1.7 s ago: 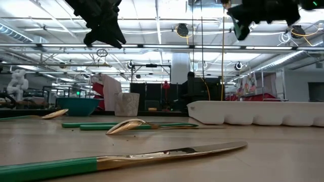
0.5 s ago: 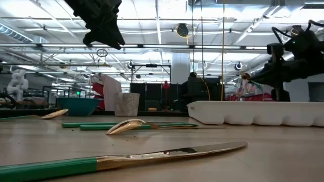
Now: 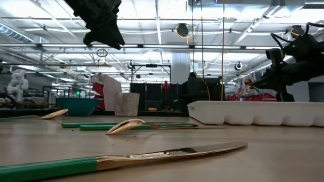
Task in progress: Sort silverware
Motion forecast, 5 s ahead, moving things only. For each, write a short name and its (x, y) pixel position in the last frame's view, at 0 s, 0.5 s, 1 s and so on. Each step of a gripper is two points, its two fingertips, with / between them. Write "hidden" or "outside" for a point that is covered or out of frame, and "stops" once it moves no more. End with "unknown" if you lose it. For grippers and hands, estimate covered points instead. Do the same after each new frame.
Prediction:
gold spoon with green handle: (254, 85) (261, 72) (274, 71) (280, 83) (271, 83) (270, 88) (269, 93) (269, 98) (269, 102) hidden hidden
robot's left gripper: (121, 50)/(125, 46) (121, 50)/(125, 46) (121, 50)/(125, 46) (121, 50)/(125, 46) (121, 50)/(125, 46) (121, 50)/(125, 46) (126, 45)/(130, 40) stops
robot's right gripper: (251, 91)/(251, 91) (243, 71)/(243, 71) (273, 69)/(273, 69) (264, 83)/(264, 83) (263, 85)/(263, 85) (263, 89)/(263, 89) (264, 92)/(264, 92) (260, 97)/(260, 97) (263, 106)/(263, 106) (262, 105)/(265, 109) (249, 74)/(253, 79)

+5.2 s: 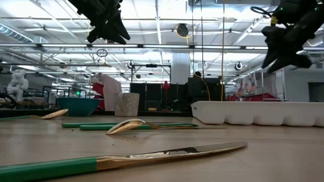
robot's right gripper: (262, 70)/(267, 74) (271, 84)/(277, 86) (272, 105)/(278, 104) (272, 119)/(278, 117) (273, 120)/(273, 120) (270, 109)/(270, 109) (263, 105)/(267, 104) (267, 116)/(274, 114) (272, 118)/(273, 117) (271, 112)/(271, 112) (256, 110)/(261, 108)

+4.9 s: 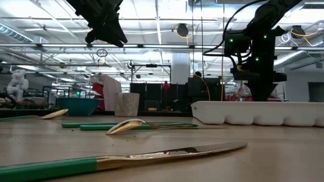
gold spoon with green handle: hidden hidden hidden hidden hidden (288, 103) (283, 97) (279, 100) (279, 105) hidden hidden
robot's right gripper: (256, 108)/(259, 108) (261, 110)/(268, 107) (263, 114)/(269, 111) (264, 118)/(270, 116) (269, 116)/(270, 116) (268, 107)/(268, 107) (262, 96)/(262, 96) (258, 100)/(258, 100) (265, 106)/(265, 106) (264, 110)/(264, 110) (264, 112)/(264, 112)

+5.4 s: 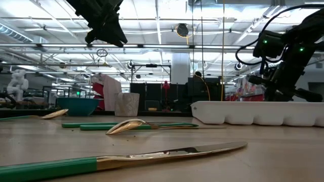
robot's left gripper: (124, 47)/(127, 43) (124, 47)/(127, 43) (123, 47)/(127, 43) (125, 45)/(129, 40) (115, 64)/(119, 58) (104, 98)/(109, 96) (107, 107)/(111, 107) (97, 116)/(100, 117) (105, 122)/(107, 124) (99, 142)/(99, 144) (110, 127)/(110, 128)
robot's right gripper: (264, 113)/(265, 114) (253, 103)/(257, 104) (240, 59)/(242, 61) (285, 62)/(285, 64) (273, 85)/(273, 86) (270, 84)/(270, 85) (271, 84)/(271, 85) (275, 80)/(274, 85) stops

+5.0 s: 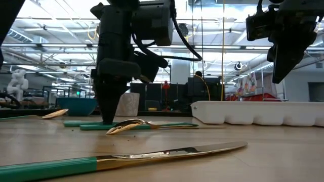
gold knife with green handle: (124, 123) (126, 123) (129, 123) (129, 123) (129, 123) (121, 122) (112, 120) stops
robot's left gripper: (110, 127)/(110, 128) (122, 115)/(122, 115) (122, 113)/(124, 115) (121, 114)/(124, 117) (109, 137)/(111, 141) (112, 136)/(113, 136) (112, 118)/(112, 119) (110, 95)/(110, 97) (101, 95)/(102, 94) (100, 107)/(101, 108) (101, 112)/(103, 114)
robot's right gripper: (274, 79)/(273, 84) (260, 43)/(260, 52) (265, 39)/(265, 52) (269, 43)/(268, 55) (270, 43)/(268, 55) (269, 43)/(268, 55) (269, 43)/(268, 55) (271, 45)/(268, 56) (273, 45)/(269, 56) stops

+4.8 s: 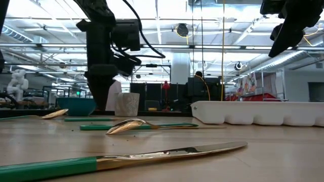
robot's left gripper: (100, 109)/(102, 111) (100, 122)/(101, 124) (97, 131)/(97, 131) (100, 121)/(100, 121) (84, 108)/(84, 108) (83, 105)/(85, 105) (86, 117)/(88, 119) (87, 118)/(89, 121) (95, 120)/(98, 123) (80, 123)/(80, 126) (77, 128)/(77, 130)

